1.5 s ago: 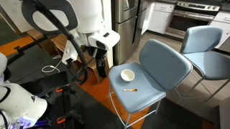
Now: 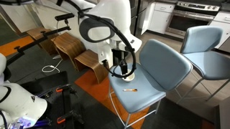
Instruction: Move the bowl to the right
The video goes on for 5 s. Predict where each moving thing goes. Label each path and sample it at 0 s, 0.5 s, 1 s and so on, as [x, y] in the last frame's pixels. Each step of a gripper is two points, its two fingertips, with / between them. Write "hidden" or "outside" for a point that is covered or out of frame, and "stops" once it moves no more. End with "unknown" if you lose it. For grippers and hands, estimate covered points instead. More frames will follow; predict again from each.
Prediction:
white bowl: [128, 75] [128, 75] [128, 75] [128, 75] [128, 75] [128, 75] [128, 75] [128, 74] [131, 71] [138, 71] [140, 74]
gripper: [124, 74]/[121, 62] [129, 72]/[127, 62] [126, 72]/[127, 64] [123, 76]/[125, 68] [122, 80]/[125, 72] [122, 83]/[125, 75] [123, 82]/[125, 77] [125, 79]/[125, 78] [130, 75]/[131, 74] [134, 76]/[135, 75] [136, 79]/[136, 78]

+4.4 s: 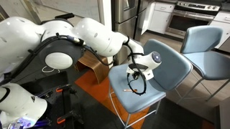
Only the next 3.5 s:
white bowl: [137, 71] [140, 74] [140, 75] stops
gripper: [133, 76]/[134, 75] [136, 79]/[137, 78] [138, 80]/[138, 79] [137, 82]/[138, 78] [139, 83]/[140, 75] [142, 80]/[141, 72] [145, 72]/[143, 64] [145, 71]/[142, 63]

